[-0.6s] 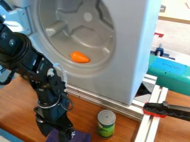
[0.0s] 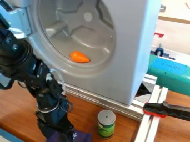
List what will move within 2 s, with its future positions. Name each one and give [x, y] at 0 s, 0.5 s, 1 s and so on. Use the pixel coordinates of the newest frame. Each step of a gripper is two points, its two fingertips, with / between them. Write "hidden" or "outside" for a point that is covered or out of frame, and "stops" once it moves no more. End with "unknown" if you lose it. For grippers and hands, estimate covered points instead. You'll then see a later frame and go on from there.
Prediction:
purple cloth: [68, 141] [68, 141] [68, 141] [52, 133] [38, 125]
black robot gripper: [49, 138]/[65, 141] [53, 141]/[70, 141] [58, 141]/[76, 141] [46, 131]/[63, 135] [32, 120]/[48, 129]

